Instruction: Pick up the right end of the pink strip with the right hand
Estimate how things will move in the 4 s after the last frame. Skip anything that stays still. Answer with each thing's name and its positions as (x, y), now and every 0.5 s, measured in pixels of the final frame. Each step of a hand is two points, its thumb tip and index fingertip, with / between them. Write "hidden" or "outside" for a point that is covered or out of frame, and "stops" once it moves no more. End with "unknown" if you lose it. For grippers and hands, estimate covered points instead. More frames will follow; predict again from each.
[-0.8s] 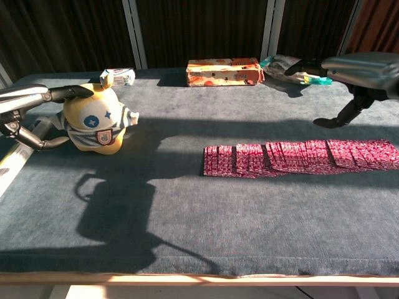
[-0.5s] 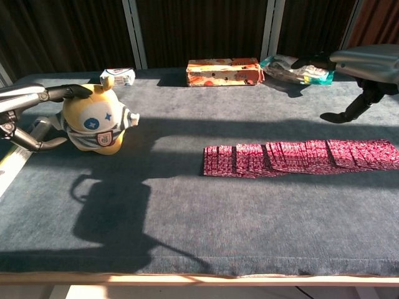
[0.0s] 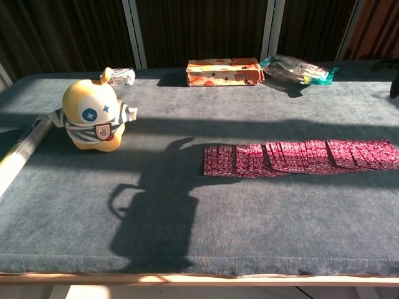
pink patterned playing card: (385, 154) (385, 154) (386, 154) (394, 156) hidden hidden hidden hidden hidden
pink patterned playing card: (377, 155) (377, 155) (377, 155) (377, 155) (377, 155) (377, 155) (377, 155) (378, 149) (397, 139)
right robot hand: (391, 97)/(371, 70) (398, 147)/(374, 126) (398, 168)/(381, 150) outside outside (398, 168)/(389, 149) (398, 169)/(380, 153) (398, 165)/(382, 148) outside

